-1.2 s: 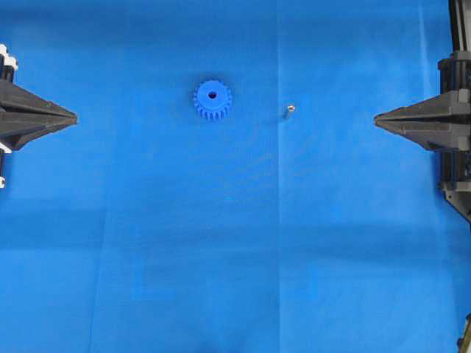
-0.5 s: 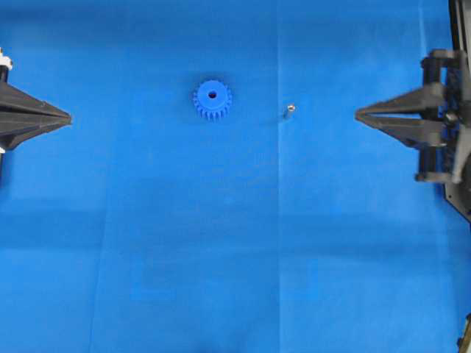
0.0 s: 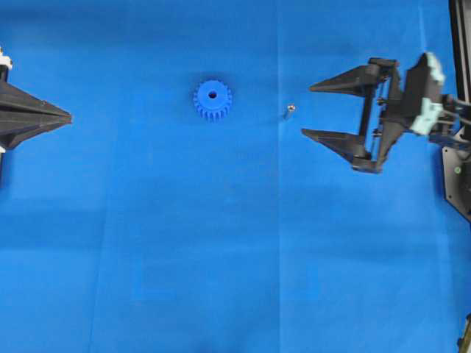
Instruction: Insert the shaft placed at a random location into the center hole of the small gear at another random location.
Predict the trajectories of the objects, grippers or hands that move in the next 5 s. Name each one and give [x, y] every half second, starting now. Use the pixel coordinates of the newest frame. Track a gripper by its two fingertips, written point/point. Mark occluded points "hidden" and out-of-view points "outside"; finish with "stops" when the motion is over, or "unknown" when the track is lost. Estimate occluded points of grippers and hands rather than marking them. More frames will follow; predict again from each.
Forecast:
small metal shaft: [289, 111] [289, 111] [289, 111] [289, 111] [289, 107] [287, 101] [261, 100] [232, 94] [215, 84] [213, 90] [211, 83]
robot's right gripper: [306, 132]/[316, 88] [288, 126]/[304, 91] [283, 123]/[299, 93] [290, 110]/[292, 106] [289, 104]/[291, 101] [288, 99]/[290, 95] [270, 98]/[271, 94] [215, 91]/[216, 87] [208, 79]/[210, 75] [209, 89]/[211, 85] [208, 87]/[210, 83]

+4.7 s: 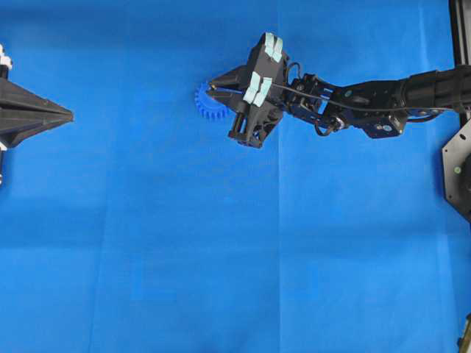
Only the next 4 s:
small metal shaft: [213, 91] [210, 79] [210, 79] [212, 88] [212, 92] [212, 94] stops
robot's right gripper: [209, 88]/[211, 84] [206, 78]/[208, 73] [206, 74]/[208, 70] [209, 88]/[211, 84] [210, 93]/[212, 89] [210, 94]/[212, 90] [202, 109]/[219, 74] [200, 95]/[218, 57] [211, 82]/[227, 40]

